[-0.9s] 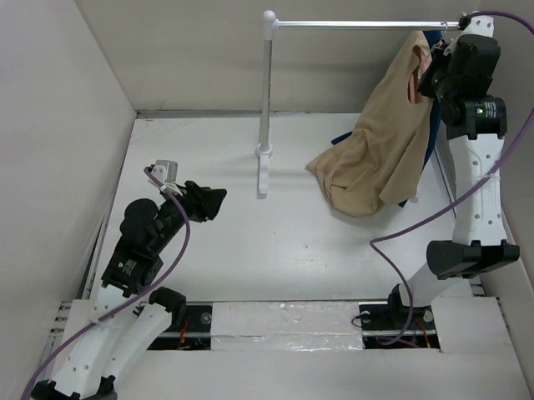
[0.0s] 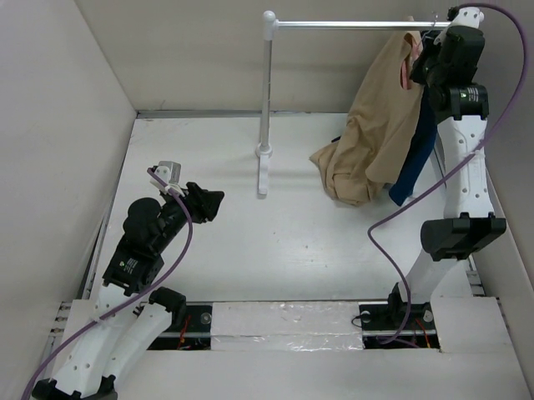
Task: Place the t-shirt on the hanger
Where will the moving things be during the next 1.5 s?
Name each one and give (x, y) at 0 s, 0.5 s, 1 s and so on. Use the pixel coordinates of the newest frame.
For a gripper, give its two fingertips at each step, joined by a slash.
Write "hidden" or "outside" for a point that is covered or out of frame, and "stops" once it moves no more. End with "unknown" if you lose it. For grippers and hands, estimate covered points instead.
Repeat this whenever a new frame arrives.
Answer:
pink hanger: (410, 67) (419, 73) (424, 73) (425, 73)
robot's left gripper: (210, 190)/(221, 191) (210, 189)/(221, 191) (210, 189)/(221, 191) (195, 175)/(210, 177)
robot's right gripper: (420, 60)/(421, 60) (421, 70)/(431, 73) (419, 74)/(454, 84) (381, 170)/(407, 152)

